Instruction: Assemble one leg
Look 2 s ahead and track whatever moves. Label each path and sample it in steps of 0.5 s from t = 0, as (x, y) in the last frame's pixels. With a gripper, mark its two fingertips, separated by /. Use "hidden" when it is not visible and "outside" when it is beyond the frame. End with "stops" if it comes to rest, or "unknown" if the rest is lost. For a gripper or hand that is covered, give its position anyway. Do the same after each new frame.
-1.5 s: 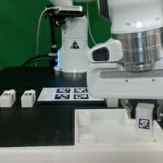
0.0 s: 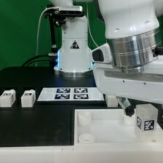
white table leg with marker tags: (146, 124) (144, 123) (142, 123) (145, 123) (146, 124)
robot gripper: (130, 115)/(162, 125) (130, 117)/(159, 123) (130, 119)/(154, 121) (136, 118)/(151, 123) (145, 117)/(145, 124)

